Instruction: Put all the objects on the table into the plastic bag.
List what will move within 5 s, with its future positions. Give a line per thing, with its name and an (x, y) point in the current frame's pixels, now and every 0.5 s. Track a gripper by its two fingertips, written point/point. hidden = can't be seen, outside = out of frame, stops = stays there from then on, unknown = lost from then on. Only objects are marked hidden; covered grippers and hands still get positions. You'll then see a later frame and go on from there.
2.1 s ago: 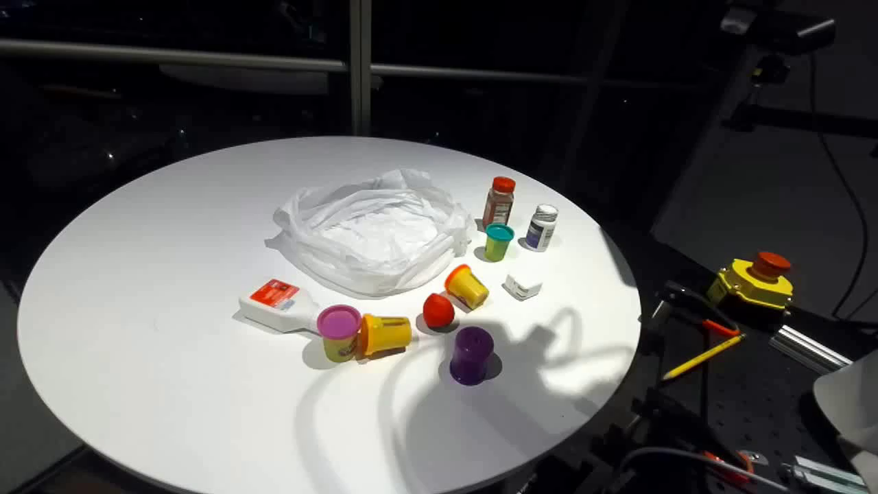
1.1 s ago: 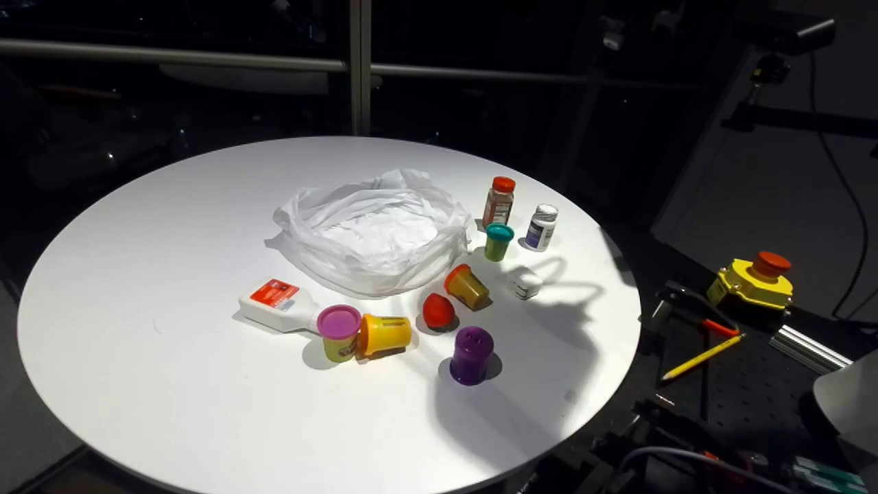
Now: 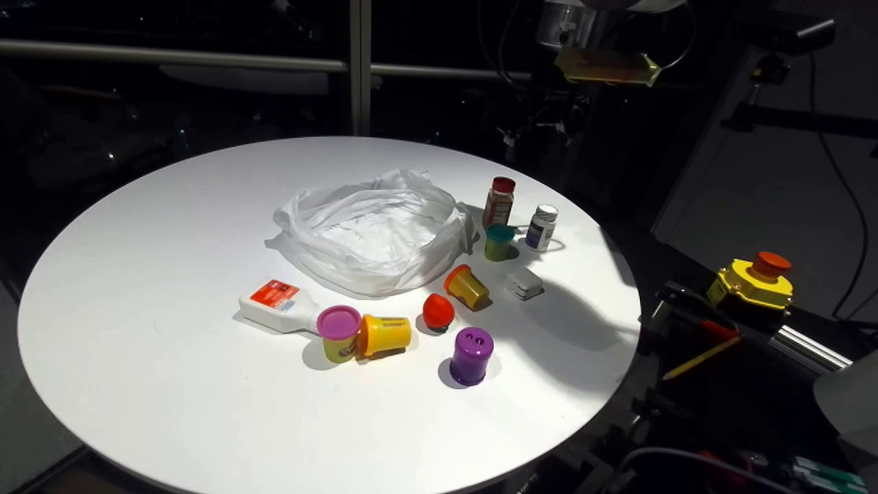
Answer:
spice bottle with red cap: (499, 203) (499, 203) (499, 203) (499, 196) (498, 159) (488, 135) (447, 160) (428, 176) (425, 183) (424, 189) (424, 195)
gripper: (554, 157)/(512, 159) (538, 168)/(497, 167) (531, 180)/(490, 179) (517, 191)/(496, 190) (525, 169)/(504, 170) (500, 99)/(477, 102) (459, 133)/(437, 140) (441, 157)/(420, 161) (438, 168)/(417, 169) (441, 170)/(412, 170) (455, 134)/(412, 135)

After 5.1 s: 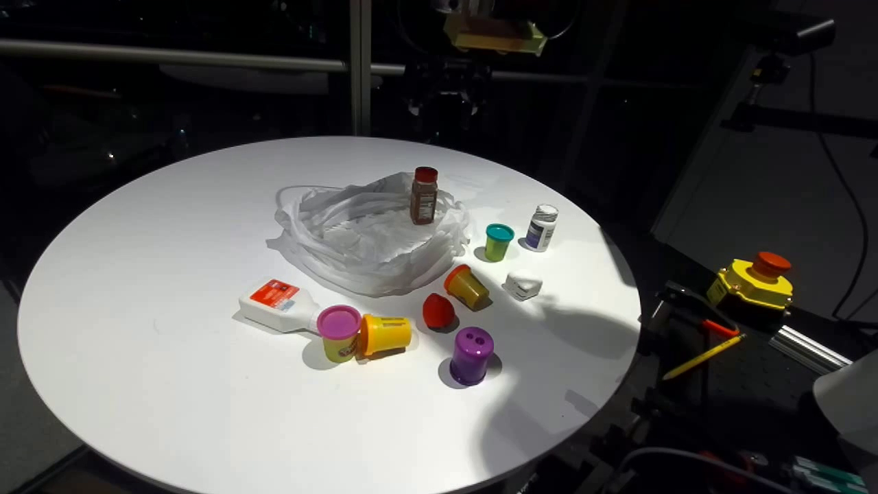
white pill bottle: (542, 228) (542, 228) (542, 228) (542, 228) (542, 228) (545, 226) (546, 203) (511, 147) (427, 159) (396, 180) (388, 194)
gripper: (462, 127)/(419, 129) (535, 122)/(501, 135) (563, 163)/(539, 182) (568, 190)/(547, 212) (568, 204)/(546, 225) (558, 210)/(543, 220) (569, 191)/(556, 199) (522, 115)/(506, 123) (442, 137)/(424, 146) (407, 166)/(387, 171) (402, 183)/(382, 185)

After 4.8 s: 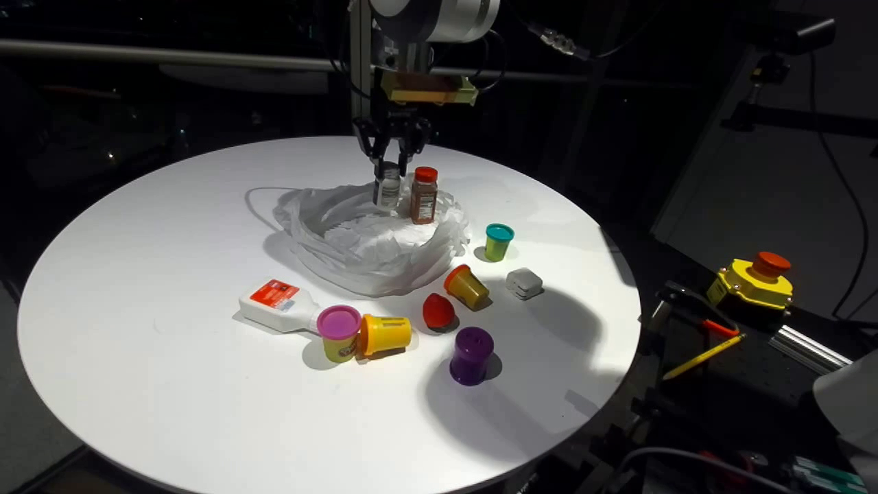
green dough tub with teal lid: (498, 242) (498, 242) (498, 242) (498, 242) (498, 242) (498, 242) (498, 242) (498, 242) (506, 234) (488, 219) (454, 199)
gripper: (401, 174)/(381, 176) (401, 187)/(380, 189) (403, 151)/(360, 155) (452, 123)/(408, 131) (511, 164)/(474, 174) (517, 205)/(483, 219) (522, 222)/(490, 238) (517, 226)/(489, 239) (512, 228)/(493, 236) (517, 175)/(497, 183) (458, 154)/(436, 163)

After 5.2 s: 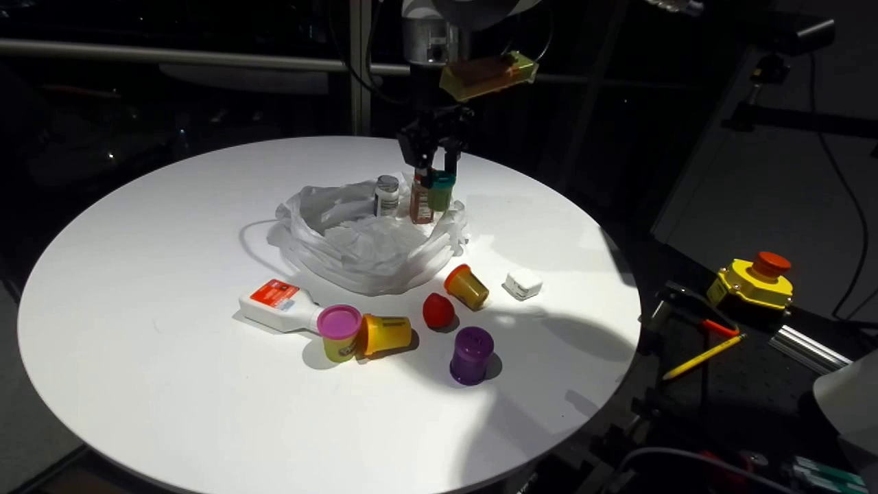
green dough tub with teal lid: (440, 191) (436, 222) stops
yellow dough tub with orange-red lid: (466, 287) (466, 287) (466, 287) (466, 287) (466, 287) (466, 287) (466, 287) (467, 287) (468, 279) (468, 246) (458, 203)
gripper: (449, 176)/(428, 186) (447, 213)/(428, 225) (442, 207)/(421, 216) (446, 206)/(416, 219) (468, 183)/(429, 204) (491, 225)/(456, 255) (496, 252)/(466, 286) (492, 261)/(465, 293) (483, 276)/(460, 303) (476, 274)/(463, 288) (464, 207)/(450, 219)

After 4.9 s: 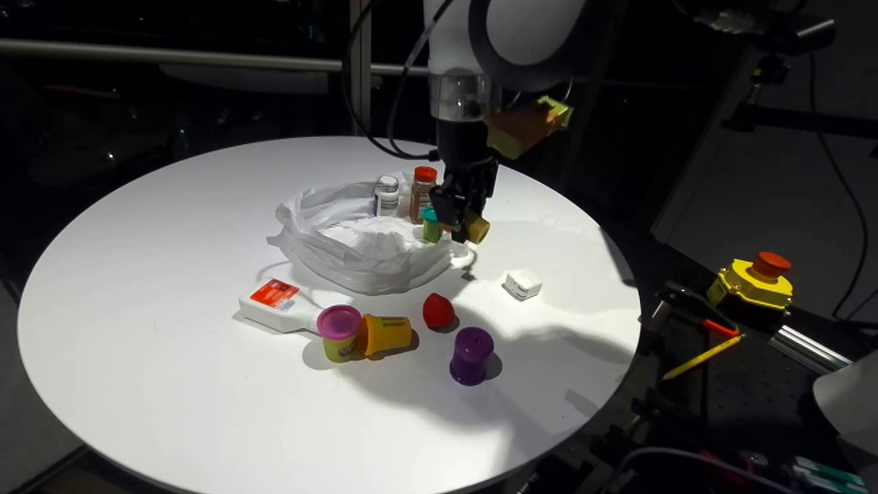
yellow dough tub with orange-red lid: (468, 222) (420, 190) (382, 191) (356, 202) (348, 227) stops
gripper: (473, 226)/(459, 239) (425, 190)/(409, 201) (388, 197)/(370, 205) (369, 205)/(351, 213) (367, 209)/(335, 223) (351, 142)/(311, 161) (369, 119)/(326, 140) (419, 144)/(374, 161) (517, 179)/(478, 204) (547, 181)/(508, 207) (544, 189)/(504, 215)

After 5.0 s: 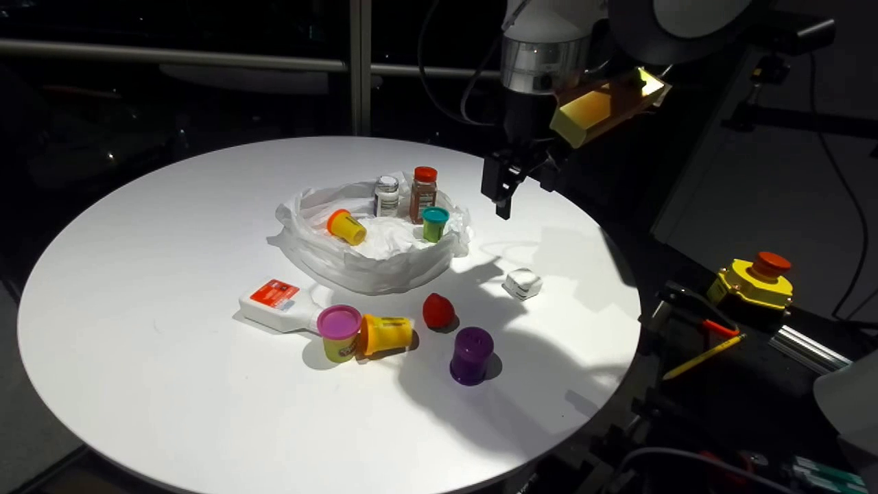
small white box: (523, 284) (523, 284) (523, 284) (523, 283) (527, 271) (522, 247) (465, 228) (410, 215) (392, 228) hidden hidden
gripper: (544, 189)/(504, 215) (544, 222)/(504, 248) (547, 247)/(507, 271) (551, 276)/(514, 298) (534, 276)/(512, 287) (531, 244)/(507, 255) (462, 197)/(437, 205) (421, 214)/(395, 219) (406, 214)/(375, 221) (424, 209)/(374, 228) (469, 245)/(410, 271)

